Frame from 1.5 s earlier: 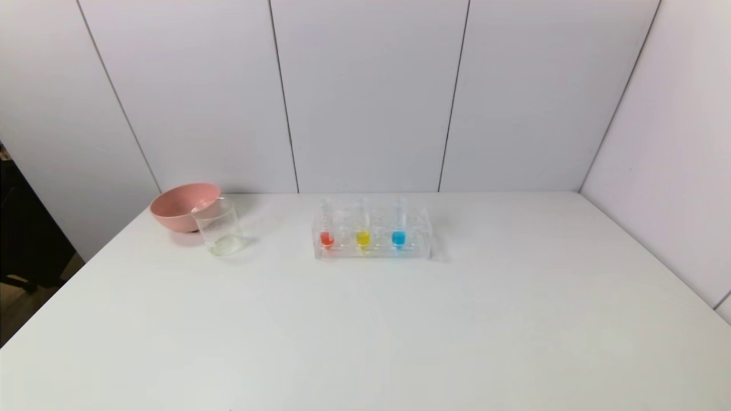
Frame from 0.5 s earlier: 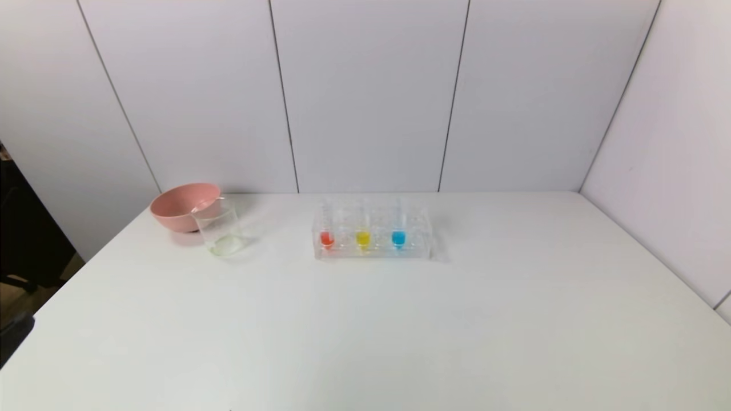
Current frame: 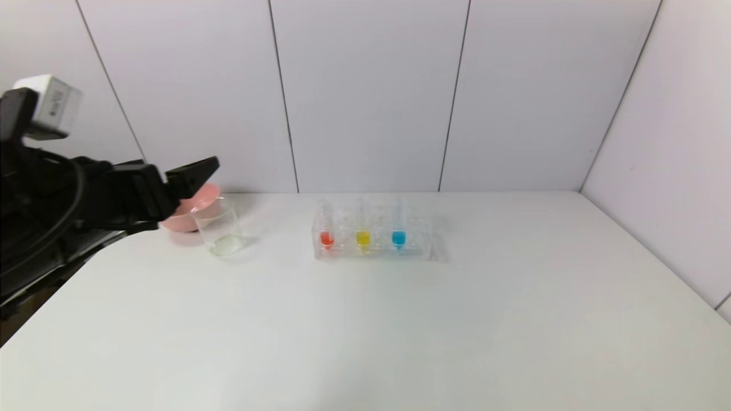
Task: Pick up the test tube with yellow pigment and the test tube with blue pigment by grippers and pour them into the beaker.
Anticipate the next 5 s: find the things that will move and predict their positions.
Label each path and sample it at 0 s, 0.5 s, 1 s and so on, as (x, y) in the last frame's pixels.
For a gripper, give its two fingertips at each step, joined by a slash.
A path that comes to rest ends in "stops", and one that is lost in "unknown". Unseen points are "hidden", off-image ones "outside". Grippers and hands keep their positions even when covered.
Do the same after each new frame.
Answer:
robot's left gripper: (137, 160)/(205, 156) (281, 171)/(343, 169) (319, 199)/(375, 201) (330, 209)/(381, 210) (330, 211)/(377, 211) (329, 211)/(375, 211) (328, 204)/(373, 203) (326, 205)/(368, 203) (335, 206)/(357, 205) (341, 206)/(353, 205) (340, 196)/(352, 196)

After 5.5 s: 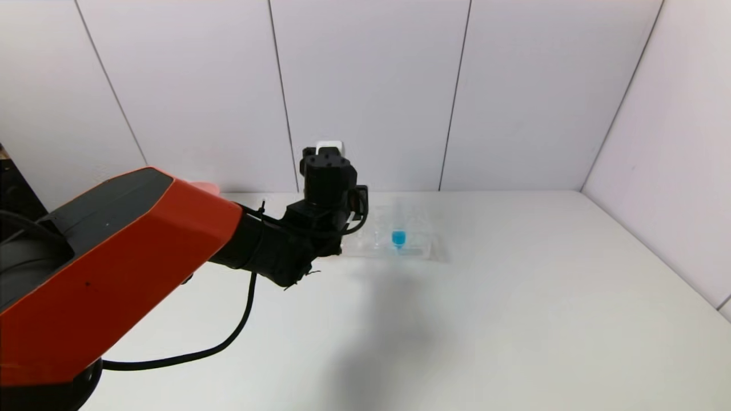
test tube with yellow pigment: hidden hidden (328, 155) (234, 137) (138, 141) (102, 155) (100, 161) (127, 174) (134, 178) (152, 187) (161, 190)
robot's left gripper: (339, 179)/(352, 179) (338, 161)/(352, 160) (321, 137)/(336, 136) (227, 119)/(242, 117) (135, 123)/(150, 123) (99, 136)/(115, 135) (97, 144)/(111, 146) (133, 156)/(144, 160) (144, 161)/(151, 170) (167, 177)/(169, 188) (176, 179)/(176, 190)

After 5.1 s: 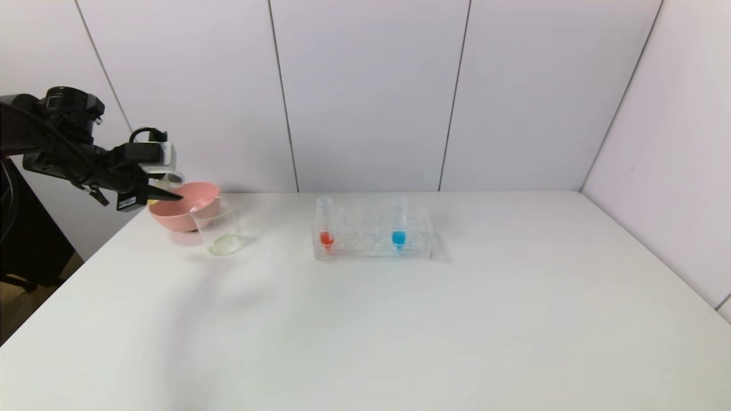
test tube with yellow pigment: (162, 190) (164, 187) (167, 186) (167, 188) (167, 190) (169, 192) (176, 194) (182, 198) stops

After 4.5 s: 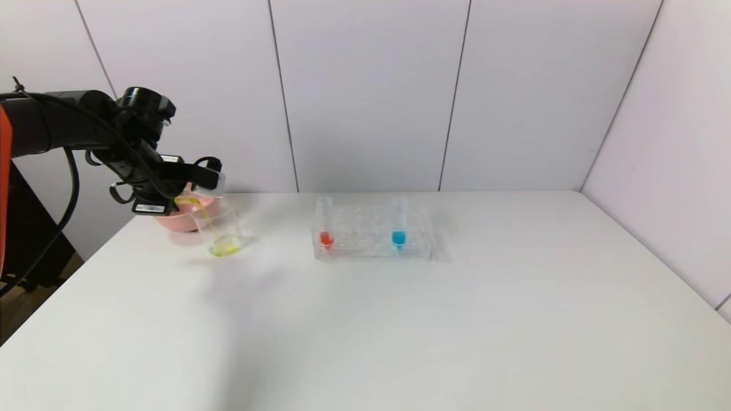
test tube with yellow pigment: (185, 198) (185, 195) (186, 193) (186, 191) (186, 188) (179, 165) (158, 159) (154, 167) (167, 183) (177, 193) (185, 207)
robot's left gripper: (178, 189)/(176, 201) (180, 186)/(177, 197) (179, 184)/(176, 196) (176, 184)/(173, 196) (177, 184)/(174, 195) (178, 168)/(182, 180) (144, 128)/(158, 132) (143, 145)/(156, 144) (159, 169)/(172, 168) (166, 174)/(185, 172) (144, 167)/(191, 162)

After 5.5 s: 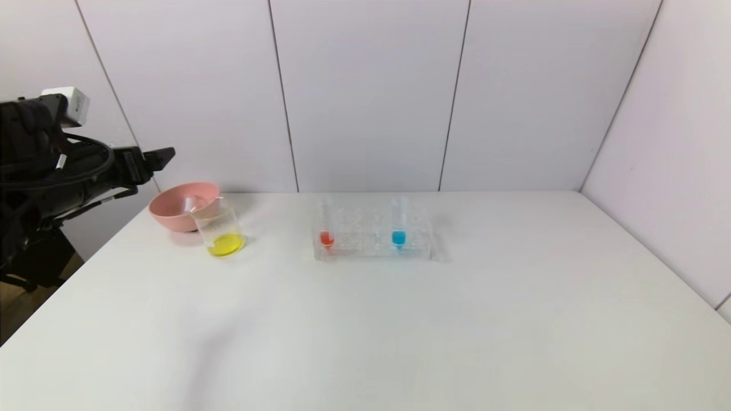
robot's left gripper: (105, 152)/(163, 145) (112, 139)/(172, 128) (197, 155)/(260, 152) (277, 186)/(341, 189) (344, 194)/(401, 199) (370, 207)/(421, 213) (370, 209)/(416, 213) (371, 209)/(417, 213) (385, 210)/(403, 212) (393, 205)/(404, 207) (399, 196)/(410, 197)

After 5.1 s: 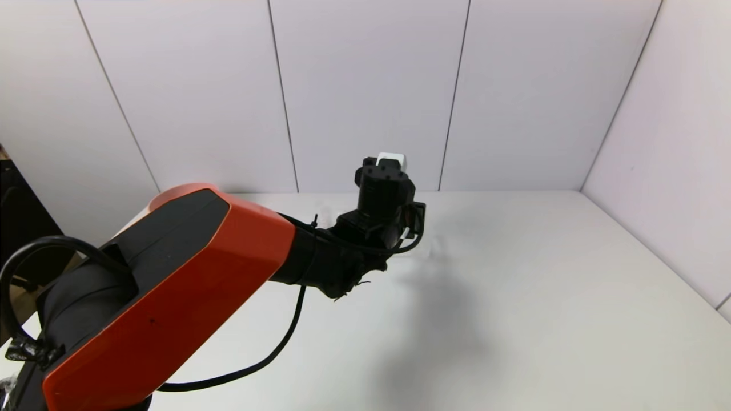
test tube with blue pigment: hidden hidden hidden (324, 144) (233, 140) (168, 143) (134, 147) (134, 153) (152, 152) (156, 167) (159, 182)
robot's left gripper: (401, 193)/(412, 195) (404, 179)/(415, 181) (392, 159)/(404, 160) (314, 125)/(327, 125) (217, 125)/(231, 125) (151, 128)/(165, 127) (112, 134)/(126, 133) (126, 140)/(138, 140) (148, 137)/(157, 141) (158, 154)/(162, 163) (164, 172)/(166, 182)

